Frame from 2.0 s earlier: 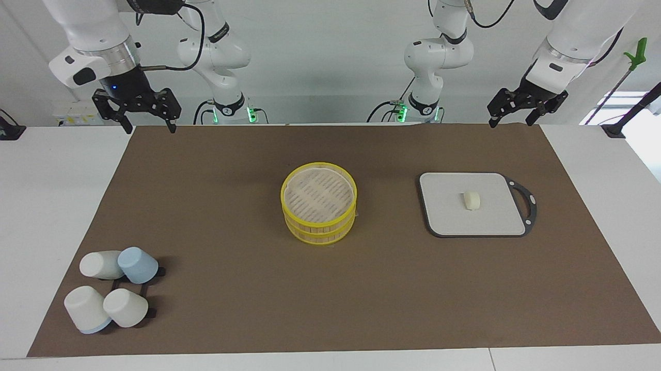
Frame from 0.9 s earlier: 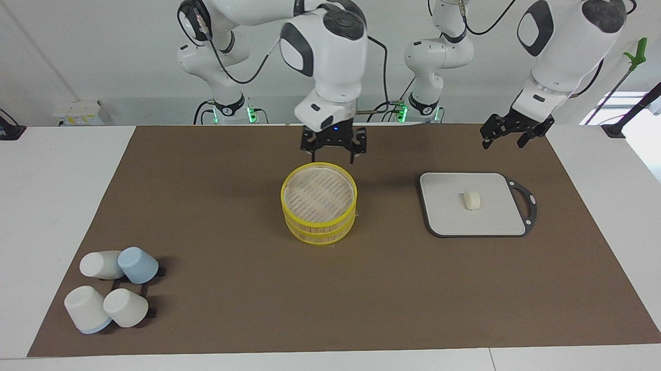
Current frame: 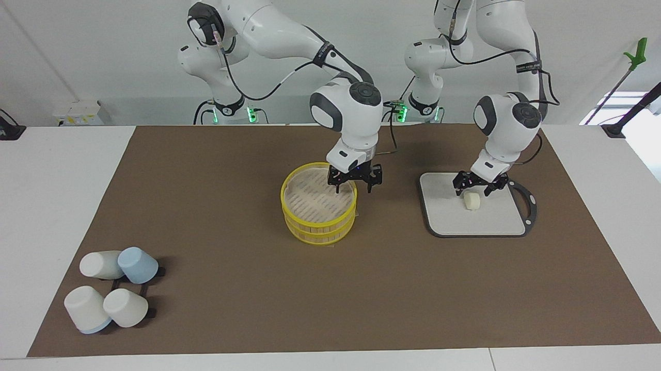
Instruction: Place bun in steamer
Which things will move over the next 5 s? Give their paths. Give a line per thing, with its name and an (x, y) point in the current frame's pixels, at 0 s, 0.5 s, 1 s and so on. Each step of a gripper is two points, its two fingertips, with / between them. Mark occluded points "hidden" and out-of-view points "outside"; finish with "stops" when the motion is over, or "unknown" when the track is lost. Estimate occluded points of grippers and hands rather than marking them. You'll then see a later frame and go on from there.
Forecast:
yellow-rimmed steamer lid: (319, 198) (319, 197) (301, 188) (223, 189) (137, 185) (131, 185) (140, 186) (174, 184) (264, 176) (312, 197) (314, 200)
small white bun: (471, 200) (471, 200) (474, 198) (476, 175) (369, 179) (335, 199) (330, 207) (328, 207) (328, 207) hidden hidden
robot's left gripper: (459, 195)/(485, 195) (464, 200)/(478, 200) (470, 198)/(477, 198) (470, 172)/(479, 171) (359, 175)/(367, 173) (325, 206)/(332, 203) (322, 211)/(335, 207) (355, 198)/(381, 187) (451, 168)/(481, 160) (481, 145)/(513, 140) (480, 139)/(511, 135)
robot's right gripper: (336, 190)/(365, 190) (342, 190)/(356, 189) (342, 183)/(345, 183) (264, 179)/(268, 179) (180, 165)/(183, 164) (177, 168)/(181, 168) (181, 167)/(185, 166) (196, 169)/(200, 168) (310, 168)/(313, 167) (348, 196)/(351, 197) (350, 199)/(353, 199)

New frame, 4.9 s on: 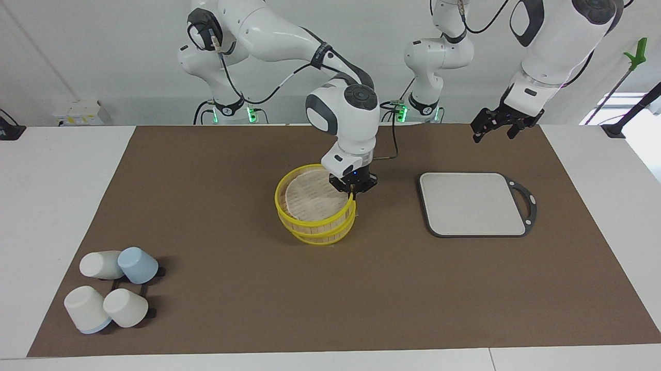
robot's right gripper: (350, 199)/(353, 199) (352, 202)/(355, 202) (352, 204)/(355, 204) (355, 201)/(358, 201) (354, 203)/(357, 203) (353, 202)/(356, 202) (354, 203)/(358, 203) (349, 205)/(364, 206) (334, 201)/(360, 203) (253, 159)/(289, 164) (166, 119)/(205, 121)

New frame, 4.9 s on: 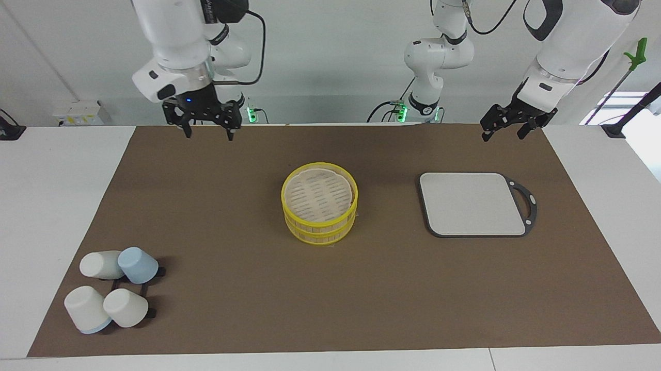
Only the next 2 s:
robot's right gripper: (173, 126)/(212, 128) (159, 123)/(198, 123) (139, 131)/(179, 129) stops

